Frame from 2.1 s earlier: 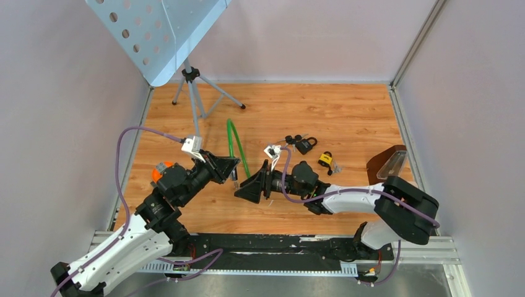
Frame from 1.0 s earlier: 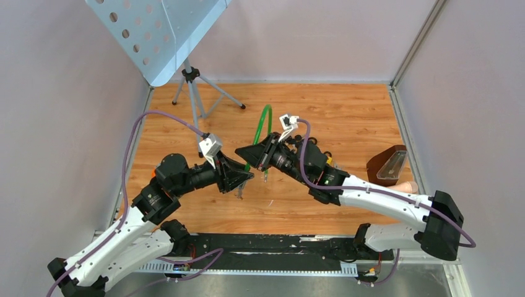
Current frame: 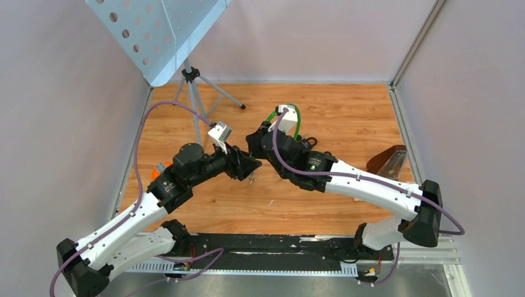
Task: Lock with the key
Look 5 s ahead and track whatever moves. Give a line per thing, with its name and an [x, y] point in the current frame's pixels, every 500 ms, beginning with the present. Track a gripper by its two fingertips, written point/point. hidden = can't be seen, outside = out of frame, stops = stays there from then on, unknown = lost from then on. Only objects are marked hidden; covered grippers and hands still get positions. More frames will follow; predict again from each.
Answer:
green cable lock: [275, 139] [277, 142] [272, 161] [266, 159] [258, 155] [251, 150] [248, 152] [243, 153] [237, 151] [236, 150] [238, 154]
small silver keys: [252, 179] [255, 184] [246, 188] hidden hidden [233, 180] [240, 184] [244, 187] [242, 180] [240, 177] [238, 181]
robot's left gripper: [250, 155]/[261, 162] [261, 158]/[261, 158] [256, 160]/[258, 162] [252, 154]/[254, 156] [240, 153]/[243, 153] [234, 151]/[236, 151] [236, 157]/[238, 156] [239, 156]/[241, 156] [235, 153]/[237, 153] [236, 152]/[238, 152] [235, 157]/[237, 156]
robot's right gripper: [249, 137]/[251, 137] [250, 138]/[252, 138] [253, 142]/[271, 147] [254, 174]/[269, 168] [231, 179]/[241, 175] [233, 178]/[234, 178] [238, 185]/[238, 185] [243, 185]/[243, 185] [244, 178]/[244, 178] [242, 177]/[243, 176] [238, 167]/[244, 167]

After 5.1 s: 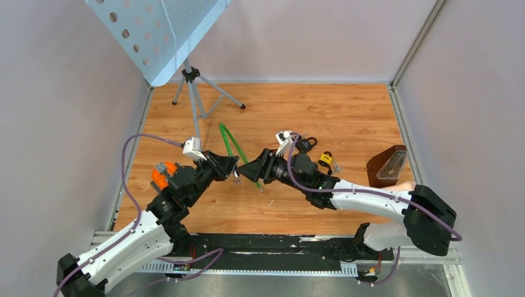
green cable lock: [238, 155] [235, 152] [235, 151] [230, 150] [226, 155] [231, 152] [243, 144] [252, 144] [251, 146] [247, 145] [264, 129]
small silver keys: [238, 181] [239, 180] [239, 178] [244, 177] [246, 179] [248, 183] [248, 187] [247, 192] [246, 194] [240, 195] [248, 184]
robot's left gripper: [235, 156]/[237, 156] [234, 154]/[236, 153] [234, 154]/[236, 153] [236, 154]/[238, 154] [242, 154]/[244, 154] [245, 154]/[247, 155] [252, 156]/[253, 158] [257, 163]/[257, 166] [255, 166]/[255, 170] [247, 165]/[248, 168] [243, 159]/[245, 161]
robot's right gripper: [238, 168]/[245, 168] [236, 186]/[243, 182] [237, 179]/[239, 178] [242, 178]/[242, 178] [245, 177]/[245, 179] [266, 165]/[271, 165] [264, 167]/[278, 164] [246, 164]/[258, 158] [242, 161]/[250, 159] [247, 157]/[249, 157] [283, 134]/[285, 134]

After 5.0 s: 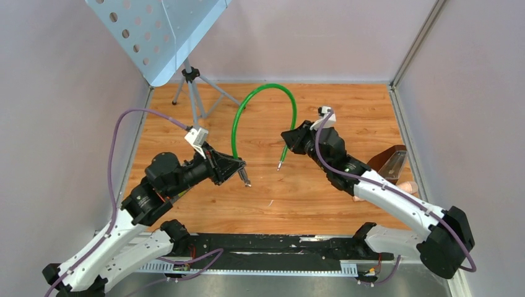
green cable lock: [264, 129] [274, 132] [279, 133] [279, 130] [277, 128] [276, 129] [276, 129] [274, 131] [277, 135] stops
small silver keys: [248, 184] [258, 178] [260, 170] [256, 163] [252, 159] [251, 159] [256, 157] [270, 165] [274, 178] stops
robot's left gripper: [243, 159]/[245, 161] [251, 165]/[254, 166] [244, 158]/[255, 162] [234, 149]/[252, 153] [232, 144]/[249, 145] [242, 145]/[247, 145] [247, 144]/[251, 144] [259, 152]/[261, 155] [264, 166]/[264, 170] stops
robot's right gripper: [283, 134]/[284, 134] [299, 129]/[300, 130] [304, 137]/[306, 138] [306, 135]/[308, 136] [303, 138]/[304, 139] [301, 139]/[302, 140] [299, 140]/[301, 141] [290, 136]/[291, 137] [293, 131]/[294, 132] [285, 131]/[286, 132] [283, 132]/[285, 132]

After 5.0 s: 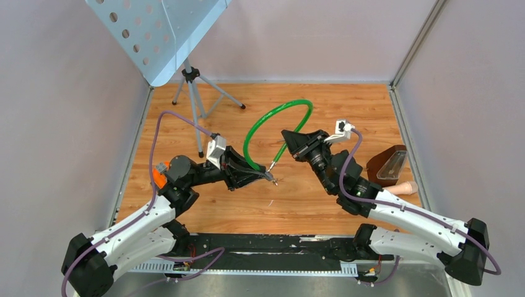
green cable lock: [276, 138] [276, 138] [276, 135] [278, 132] [279, 125] [262, 142] [263, 143] [270, 142] [276, 138] stops
small silver keys: [275, 181] [275, 180] [276, 178] [269, 175] [253, 172] [248, 191] [248, 191] [254, 193] [256, 189] [257, 185] [255, 181]
robot's left gripper: [265, 169]/[266, 173] [266, 168]/[266, 172] [265, 165]/[266, 169] [263, 161]/[265, 164] [249, 145]/[252, 147] [246, 146]/[251, 147] [250, 148]/[251, 148] [245, 147]/[257, 150] [244, 150]/[256, 152] [256, 154]/[257, 154] [257, 153]/[258, 153]
robot's right gripper: [283, 132]/[284, 132] [282, 134]/[283, 134] [279, 136]/[280, 137] [278, 135]/[280, 136] [278, 146]/[279, 147] [269, 161]/[270, 162] [267, 162]/[269, 164] [277, 160]/[278, 161] stops

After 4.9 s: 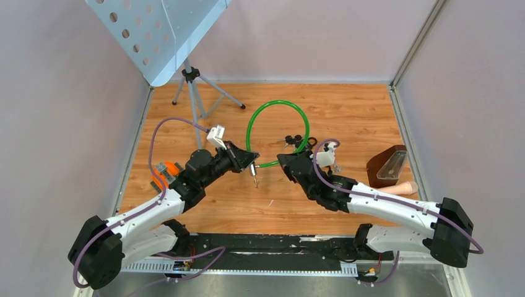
green cable lock: [278, 136] [272, 129] [259, 118] [251, 110] [245, 109] [246, 109] [245, 110] [245, 113] stops
small silver keys: [256, 182] [253, 178] [251, 171] [252, 166] [248, 166] stops
robot's left gripper: [257, 154]/[258, 154] [249, 147]/[250, 147] [243, 140]/[243, 140] [241, 135]/[241, 135] [238, 135]/[238, 135] [239, 135]/[239, 135] [241, 138]/[240, 138] [240, 137]/[240, 137] [238, 142]/[239, 142] [238, 138]/[239, 138] [237, 138]/[238, 138]
robot's right gripper: [278, 157]/[279, 158] [278, 150]/[283, 156] [274, 155]/[287, 158] [256, 168]/[267, 163] [245, 170]/[249, 165] [243, 173]/[247, 166] [244, 169]/[246, 164] [245, 163]/[246, 162] [247, 164]/[250, 162] [248, 181]/[261, 165] [243, 175]/[250, 166]

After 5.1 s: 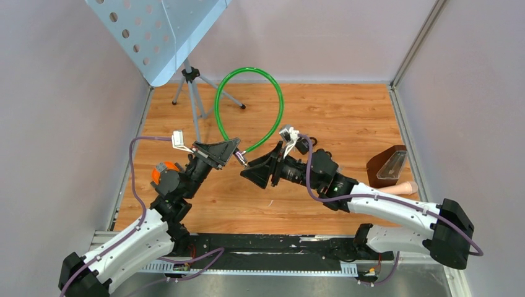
green cable lock: [249, 112] [251, 114] [251, 115] [250, 116] [244, 116] [239, 115] [247, 130] [264, 158] [262, 171] stops
small silver keys: [247, 167] [246, 169] [245, 170] [246, 174] [253, 184] [259, 193] [267, 187] [276, 170] [267, 176] [262, 176] [261, 176]
robot's left gripper: [237, 138]/[238, 138] [238, 139]/[238, 139] [238, 140]/[239, 140] [236, 142]/[237, 141] [242, 151]/[243, 150] [228, 140]/[229, 140] [230, 143]/[231, 142] [245, 169]/[247, 169] [235, 183]/[250, 178] [223, 168]/[241, 164] [188, 154]/[209, 156]
robot's right gripper: [241, 172]/[247, 164] [241, 170]/[244, 166] [243, 167]/[245, 166] [242, 168]/[243, 168] [248, 180]/[249, 179] [254, 193]/[254, 192] [263, 184]/[264, 184] [274, 167]/[275, 167] [266, 169]/[266, 169] [266, 159]/[283, 163] [324, 127]/[347, 132]

